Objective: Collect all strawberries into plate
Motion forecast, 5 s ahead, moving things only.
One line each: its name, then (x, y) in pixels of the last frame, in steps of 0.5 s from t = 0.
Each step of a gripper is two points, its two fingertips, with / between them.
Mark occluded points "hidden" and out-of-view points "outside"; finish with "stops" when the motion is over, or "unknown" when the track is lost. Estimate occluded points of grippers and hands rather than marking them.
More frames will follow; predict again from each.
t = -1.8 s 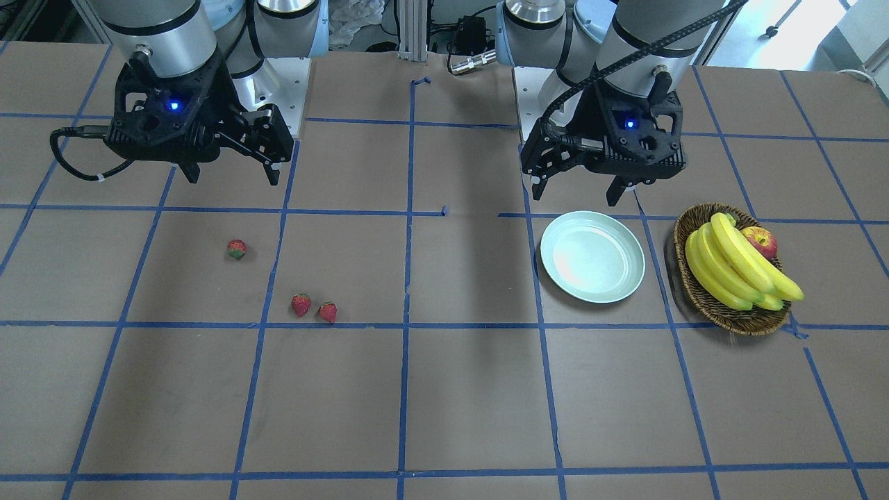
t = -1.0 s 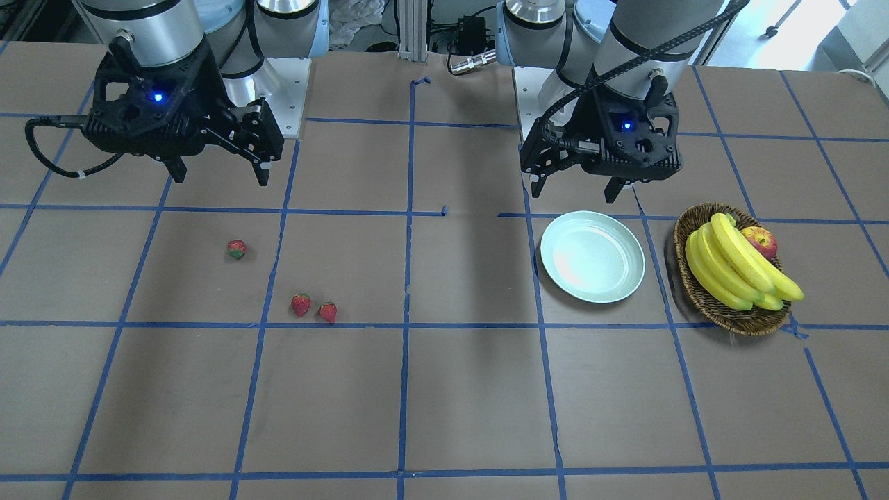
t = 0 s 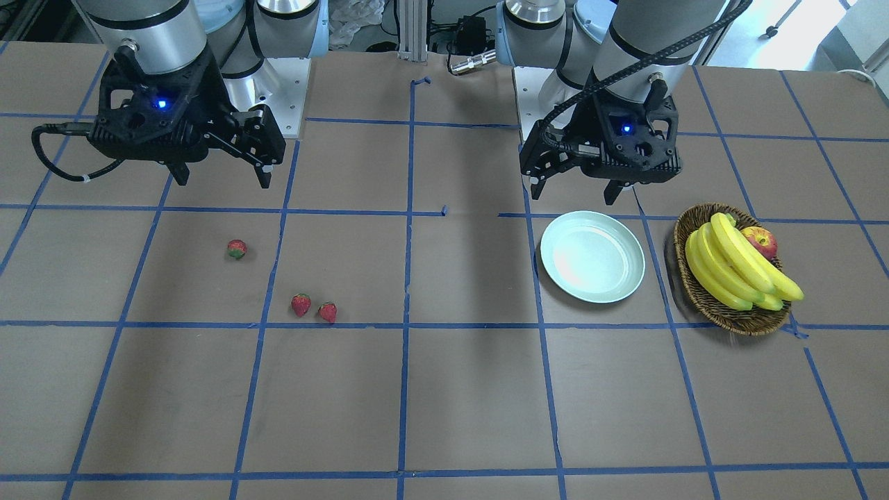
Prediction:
red strawberry: (236, 250) (236, 250) (236, 250) (236, 250) (236, 250) (236, 250) (236, 250) (276, 257) (336, 269) (397, 280) (420, 286)
robot's right gripper: (264, 183)/(189, 180) (252, 213)/(185, 206) (239, 240)/(183, 236) (257, 239)/(207, 242) (257, 243)/(210, 248) (250, 246)/(223, 248) (246, 255)/(228, 256) (307, 274)/(289, 273) (387, 281)/(370, 279) (423, 283)/(407, 281) (431, 281)/(401, 276)

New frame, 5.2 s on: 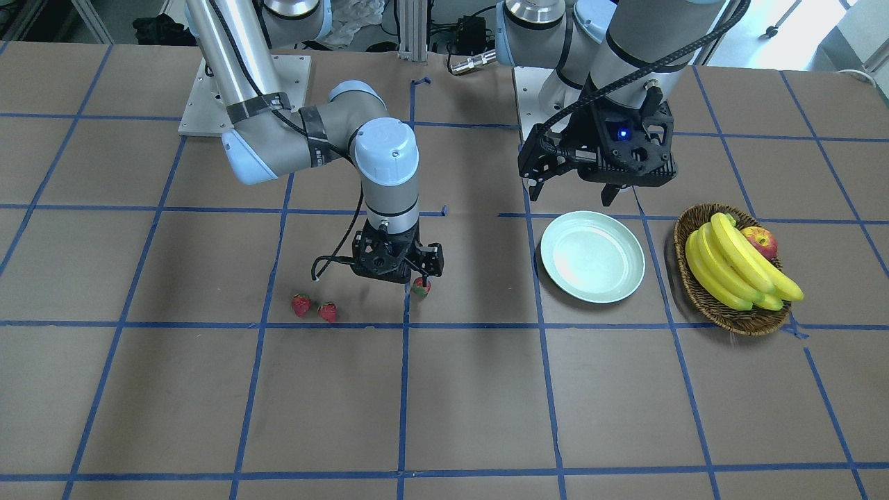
red strawberry: (326, 312) (326, 312) (326, 312) (344, 308) (378, 298) (412, 289) (430, 286) (448, 283) (461, 281) stops
robot's right gripper: (419, 283)/(376, 275) (359, 304)/(312, 292) (356, 313)/(309, 302) (348, 312)/(320, 304) (347, 313)/(331, 309) (423, 286)/(407, 283) (468, 270)/(453, 268) (474, 267)/(450, 265) (409, 271)/(360, 260) (330, 292)/(282, 280) (317, 299)/(277, 291)

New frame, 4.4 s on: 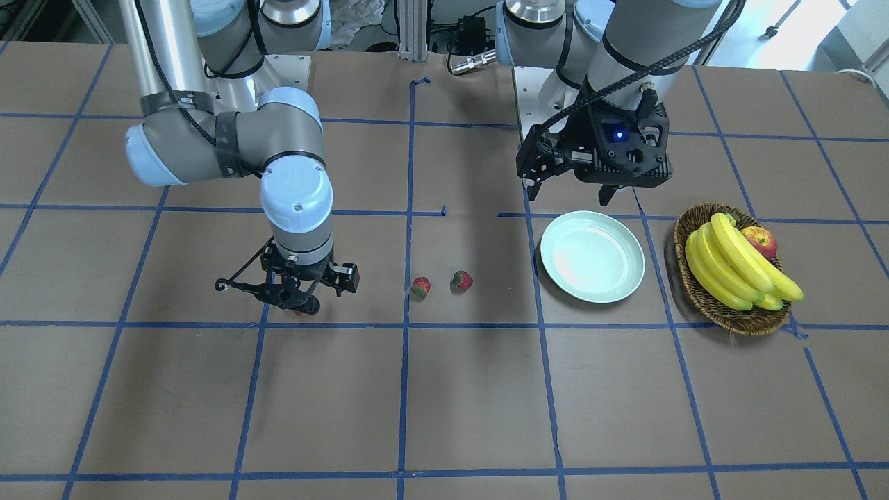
red strawberry: hidden hidden (300, 315) (348, 304) (440, 281) (482, 273) (489, 274) (496, 276) stops
robot's right gripper: (340, 290)/(291, 277) (319, 298)/(273, 289) (308, 303)/(291, 300) (339, 313)/(322, 310) (452, 278)/(435, 276) (507, 266)/(490, 265) (510, 263)/(479, 262) (443, 232)/(393, 229) (335, 216)/(279, 212) (294, 209)/(234, 206) (276, 172)/(208, 169)

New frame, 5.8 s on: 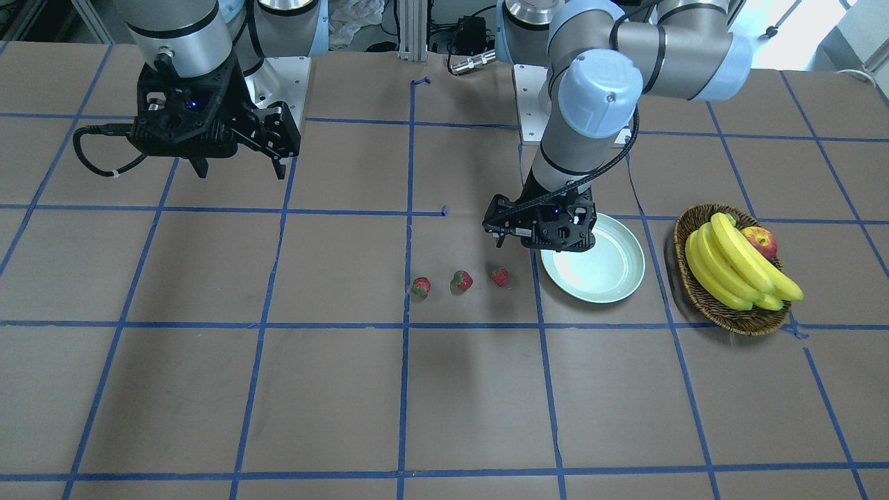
red strawberry: (461, 281) (461, 281) (461, 281) (461, 281) (461, 281) (461, 281) (461, 281) (461, 281) (461, 281) (461, 281) (500, 277)
red strawberry: (499, 276) (499, 276) (499, 276) hidden hidden hidden hidden hidden hidden (589, 236) (589, 236)
robot's left gripper: (554, 247)/(501, 243) (540, 263)/(492, 261) (530, 275)/(487, 275) (514, 278)/(498, 278) (546, 260)/(529, 260) (565, 240)/(549, 239) (574, 246)/(533, 244) (524, 270)/(475, 270) (493, 285)/(448, 287) (482, 281)/(453, 283) (510, 283)/(492, 284)

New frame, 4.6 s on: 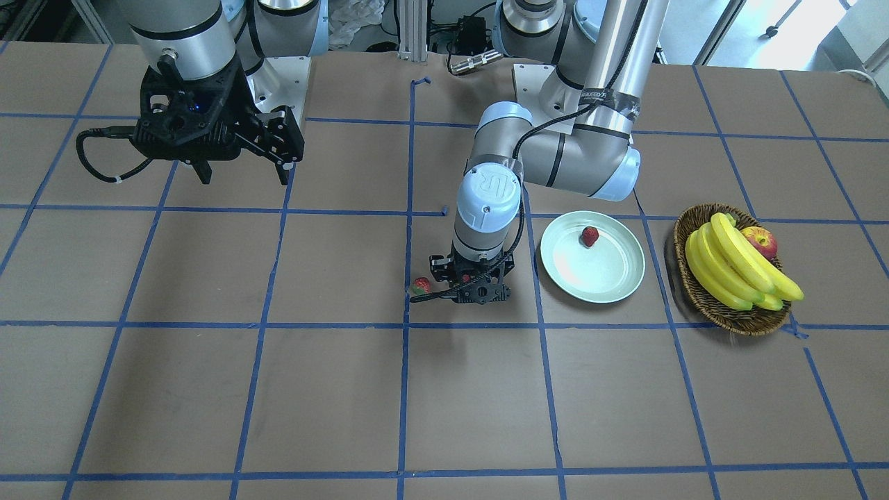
red strawberry: (461, 281) (504, 277) (546, 273) (568, 268) (590, 262) (599, 260) (599, 260) hidden hidden hidden hidden
robot's left gripper: (480, 281)/(456, 283) (518, 283)/(500, 284) (575, 255)/(558, 257) (576, 252)/(539, 255) (499, 271)/(451, 278) (458, 285)/(413, 291) (449, 293)/(411, 298) (443, 295)/(418, 298) (483, 293)/(472, 294) (564, 275)/(553, 275) (582, 266)/(555, 266)

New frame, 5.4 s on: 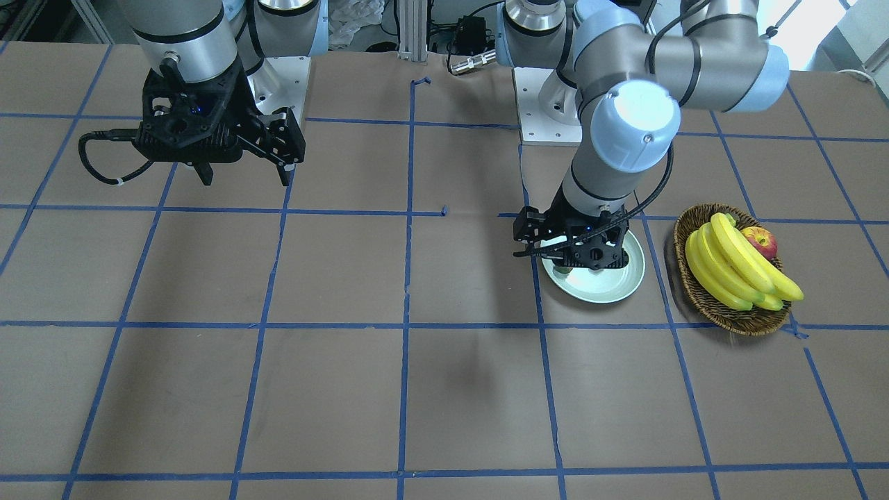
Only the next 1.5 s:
robot's left gripper: (583, 249)/(532, 248) (615, 212)/(550, 209) (623, 199)/(556, 197) (623, 198)/(556, 196)

